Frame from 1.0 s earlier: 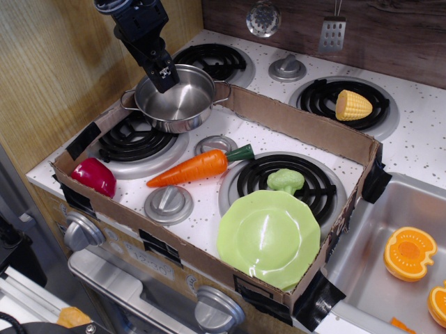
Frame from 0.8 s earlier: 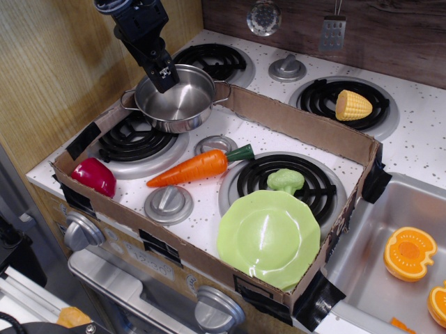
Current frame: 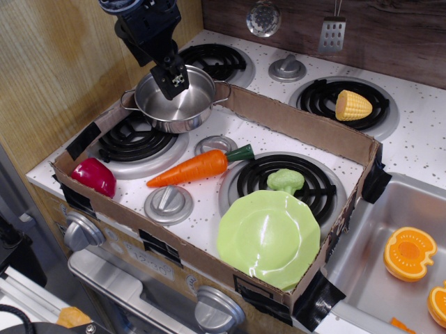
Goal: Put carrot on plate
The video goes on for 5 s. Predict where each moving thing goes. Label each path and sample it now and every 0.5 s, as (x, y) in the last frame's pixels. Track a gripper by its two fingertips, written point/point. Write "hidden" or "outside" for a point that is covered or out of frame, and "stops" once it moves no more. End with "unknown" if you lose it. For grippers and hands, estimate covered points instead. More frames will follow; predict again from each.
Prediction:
orange toy carrot: (201, 166) (201, 166) (201, 166) (199, 165) (191, 165) (187, 154) (190, 136) (231, 171) (268, 210) (275, 221) (279, 225)
small steel pot: (176, 99) (176, 99) (176, 99) (176, 99) (176, 100) (179, 104) (183, 110) stops
black robot gripper: (178, 95)/(150, 68) (198, 134)/(165, 106) (213, 166)/(181, 136) (218, 178)/(185, 150) (213, 179)/(187, 154) (214, 165)/(192, 143) (222, 146)/(197, 120) (262, 177)/(230, 156) (298, 212)/(259, 194) (304, 216)/(253, 198) (301, 185)/(240, 161)

